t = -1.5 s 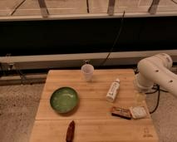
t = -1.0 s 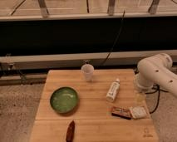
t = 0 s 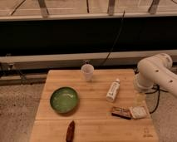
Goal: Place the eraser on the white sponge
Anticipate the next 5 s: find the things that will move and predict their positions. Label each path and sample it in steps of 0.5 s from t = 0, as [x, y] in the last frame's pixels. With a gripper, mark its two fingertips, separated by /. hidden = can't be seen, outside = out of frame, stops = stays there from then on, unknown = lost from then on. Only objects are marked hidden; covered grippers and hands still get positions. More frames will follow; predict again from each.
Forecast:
robot's right gripper: [136, 102]/[131, 82] [132, 106]/[126, 87] [130, 110]/[123, 91] [128, 113]/[121, 94] [128, 115]/[120, 97] [127, 116]/[119, 98] stops

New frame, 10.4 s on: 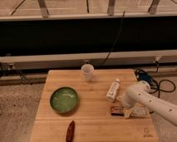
orange and black eraser: [121, 111] [121, 111] [120, 111] [118, 107] [119, 107] [121, 107] [123, 107] [124, 106] [125, 106] [126, 106] [126, 106]
white sponge: [138, 112] [138, 112] [138, 112] [138, 112] [138, 112] [139, 112] [140, 113] [141, 113] [142, 113] stops
robot's right gripper: [124, 113]/[117, 97] [124, 113]/[117, 97] [123, 111]/[117, 98] [122, 109]/[118, 100] [122, 104]/[121, 103] [124, 104]/[123, 103] [125, 104]/[124, 102] [127, 103]/[126, 101] [128, 104]/[127, 100] [129, 104]/[127, 100] [130, 104]/[128, 100]

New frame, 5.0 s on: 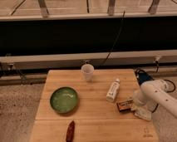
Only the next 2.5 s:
robot's right gripper: [130, 104]/[128, 100] [131, 104]/[129, 100] [133, 106]/[129, 99] [134, 108]/[129, 97] stops

